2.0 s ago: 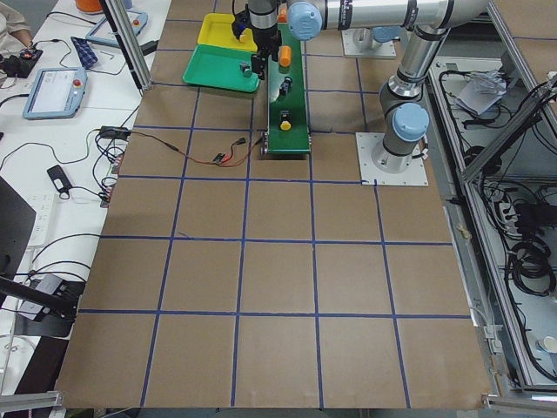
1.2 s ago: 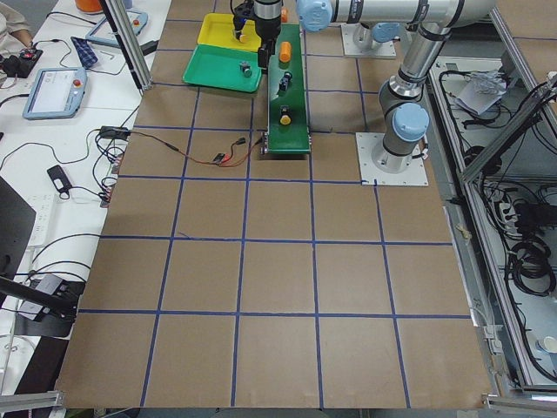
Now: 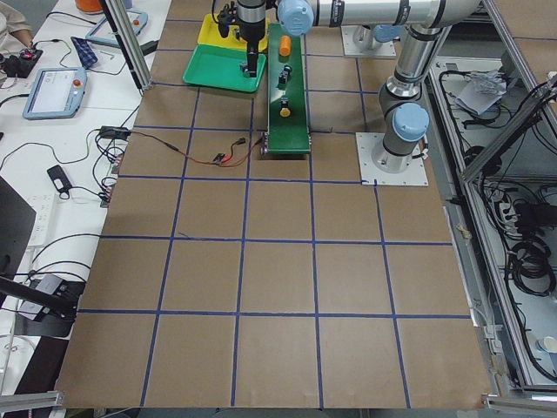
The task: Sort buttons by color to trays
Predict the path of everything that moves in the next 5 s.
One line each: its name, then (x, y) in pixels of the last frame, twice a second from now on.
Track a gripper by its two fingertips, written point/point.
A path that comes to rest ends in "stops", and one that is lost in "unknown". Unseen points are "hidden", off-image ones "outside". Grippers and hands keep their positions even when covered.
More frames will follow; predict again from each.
green push button: (285, 75) (285, 72) (285, 69) (285, 66) (285, 63) (284, 61) (284, 58) (284, 55) (283, 52) (282, 51) hidden
yellow push button: (285, 108) (285, 105) (285, 102) (285, 98) (284, 95) (284, 92) (284, 88) (284, 85) (284, 82) (284, 79) (283, 76)
robot's left gripper: (253, 77)/(254, 59) (252, 73)/(253, 55) (251, 75)/(253, 56) (247, 78)/(248, 59) (245, 79)/(246, 60) (244, 78)/(245, 59) (252, 77)/(254, 60) (250, 75)/(253, 57) (255, 72)/(257, 54) (266, 76)/(267, 57) (268, 75)/(269, 57)
robot's right gripper: (260, 28)/(277, 23) (264, 25)/(282, 19) (273, 33)/(291, 28) (275, 41)/(293, 37) (275, 46)/(293, 42) (275, 50)/(293, 45) (276, 54)/(294, 49) (278, 57)/(295, 51) (281, 58)/(293, 54) (274, 49)/(281, 48) (260, 33)/(266, 31)

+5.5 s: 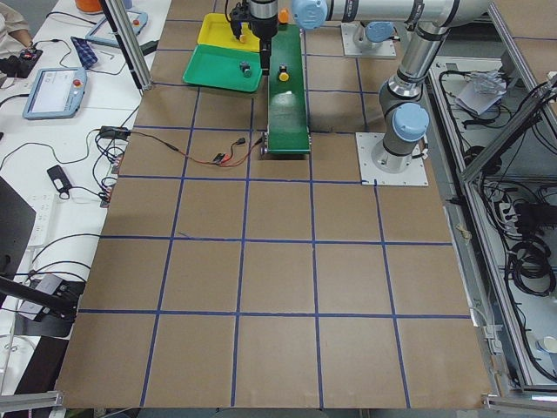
green push button: hidden hidden (251, 51) (255, 64) stops
yellow push button: (283, 73) (283, 70) (283, 67) (283, 65) (283, 62) (283, 59) (283, 56) (282, 54) hidden hidden hidden
robot's right gripper: (251, 31)/(257, 29) (249, 36)/(255, 34) (247, 54)/(252, 51) (242, 56)/(254, 49) (253, 51)/(267, 44) (267, 49)/(284, 43) (275, 53)/(292, 46) (276, 56)/(292, 49) (279, 53)/(285, 50) (261, 37)/(267, 35) (242, 32)/(248, 30)

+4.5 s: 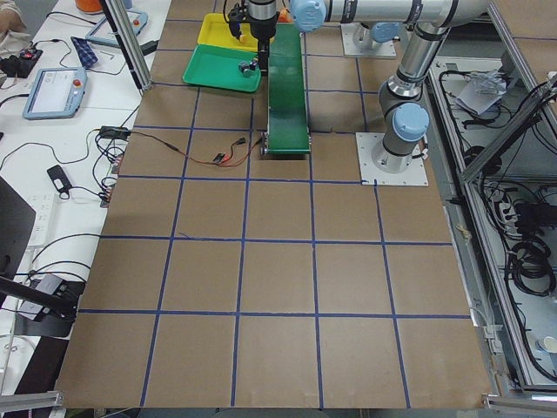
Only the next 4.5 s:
robot's right gripper: (262, 38)/(268, 36) (242, 32)/(248, 30) (233, 35)/(238, 33) (228, 33)/(240, 28) (232, 19)/(246, 13) (259, 15)/(269, 5) (284, 1)/outside outside outside outside

